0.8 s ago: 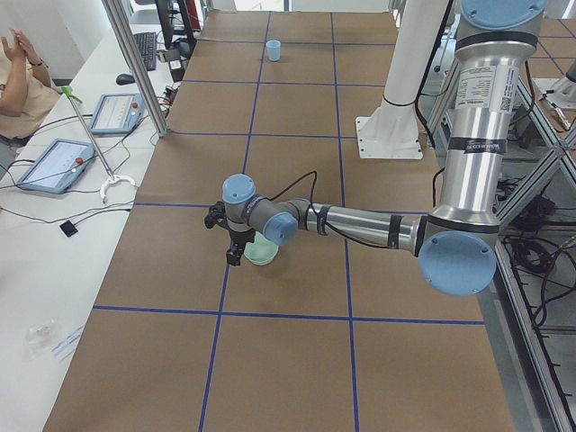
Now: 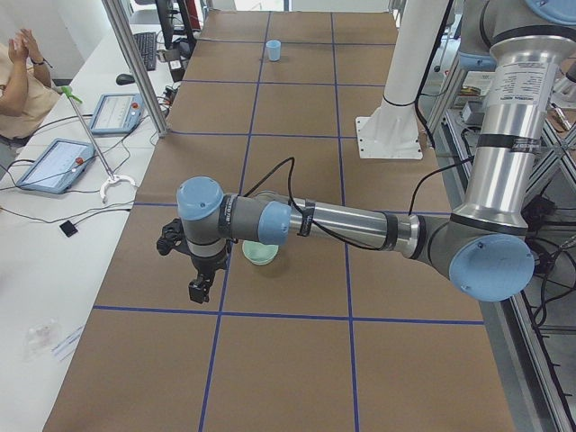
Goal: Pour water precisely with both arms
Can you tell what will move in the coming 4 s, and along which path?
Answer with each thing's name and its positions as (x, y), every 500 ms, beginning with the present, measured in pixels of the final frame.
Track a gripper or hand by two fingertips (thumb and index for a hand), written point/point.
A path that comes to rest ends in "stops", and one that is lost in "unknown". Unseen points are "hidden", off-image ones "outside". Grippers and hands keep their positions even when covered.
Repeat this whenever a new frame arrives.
human hand on the left: (11, 40)/(19, 34) (8, 38)/(16, 32) (5, 36)/(13, 30) (6, 36)/(13, 30) (6, 35)/(14, 30) (6, 36)/(12, 31) (4, 39)/(8, 33) (3, 42)/(4, 36) (2, 43)/(2, 37)
human hand on the right: (21, 39)/(22, 30) (18, 38)/(16, 28) (16, 38)/(11, 27) (16, 38)/(11, 27) (16, 38)/(11, 26) (15, 39)/(10, 27) (13, 41)/(7, 29) stops
robot's left gripper: (205, 300)/(222, 271) (211, 308)/(226, 276) (229, 312)/(241, 279) (242, 318)/(252, 284) (252, 325)/(261, 291) (264, 331)/(272, 296) (272, 330)/(279, 296) stops

